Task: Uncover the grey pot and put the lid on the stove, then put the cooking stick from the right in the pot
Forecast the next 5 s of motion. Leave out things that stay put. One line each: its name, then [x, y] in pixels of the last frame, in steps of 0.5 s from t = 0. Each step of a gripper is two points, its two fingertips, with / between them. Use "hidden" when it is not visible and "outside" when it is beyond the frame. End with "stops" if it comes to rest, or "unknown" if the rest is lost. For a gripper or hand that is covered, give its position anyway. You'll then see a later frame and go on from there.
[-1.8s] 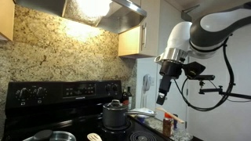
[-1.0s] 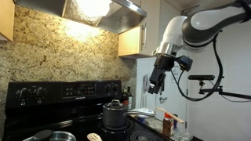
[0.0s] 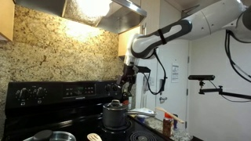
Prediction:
gripper: [129, 90]/[120, 92] [128, 91]/[119, 93] [125, 90]/[117, 92] [123, 94]/[118, 97] [119, 100]/[115, 103] [118, 101]/[115, 103] [116, 102]/[115, 103] [118, 102]/[117, 102] [120, 102]/[120, 103] [121, 102]/[120, 102] [117, 96]/[116, 97]

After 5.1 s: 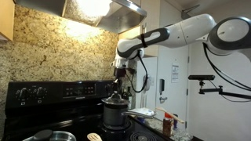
glass pot lid: [115, 100] [112, 119] [116, 131] [118, 135] [123, 134] [126, 135] stops
gripper: [117, 96]/[116, 97] [114, 114]/[113, 115] [116, 128]/[115, 129] [120, 129]/[118, 131] [124, 128]/[122, 129] [128, 130]/[125, 131] [129, 128]/[123, 133] [123, 115]/[114, 120] [130, 97]/[120, 97] [148, 92]/[138, 91] [154, 93]/[144, 92]

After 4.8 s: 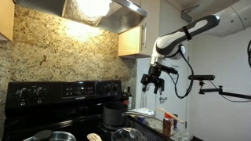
wooden cooking stick: [170, 114] [170, 114] [170, 114] [170, 114] [170, 114] [170, 114] [170, 114] [169, 114] [169, 112] [167, 100] [164, 91]
gripper: [155, 93]/[144, 92] [154, 94]/[144, 92] [161, 95]/[149, 94] [174, 101]/[161, 101] [178, 105]/[164, 104] [180, 111]/[167, 111] [182, 114]/[170, 116] [181, 119]/[173, 120] [179, 120]/[176, 120] [177, 107]/[174, 107] [172, 96]/[169, 96]

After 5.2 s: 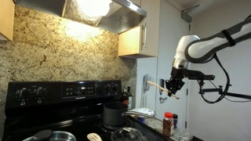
wooden cooking stick: [162, 89] [155, 87] [140, 89] [136, 91] [134, 95] [130, 100] [128, 103] [127, 106] [124, 108] [122, 109] [122, 109]
gripper: [172, 96]/[169, 96] [166, 92]/[164, 93] [148, 92]/[146, 93] [150, 93]/[148, 94] [149, 93]/[147, 94] [143, 97]/[142, 98] [138, 100]/[137, 101] [139, 102]/[138, 103] [136, 101]/[135, 103] [134, 96]/[132, 100] [134, 84]/[129, 87]

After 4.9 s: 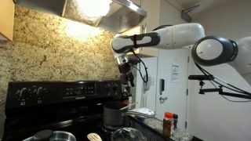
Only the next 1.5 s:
gripper: [133, 87]/[129, 90] [144, 84]/[139, 87] [153, 83]/[146, 86] [171, 86]/[163, 87]

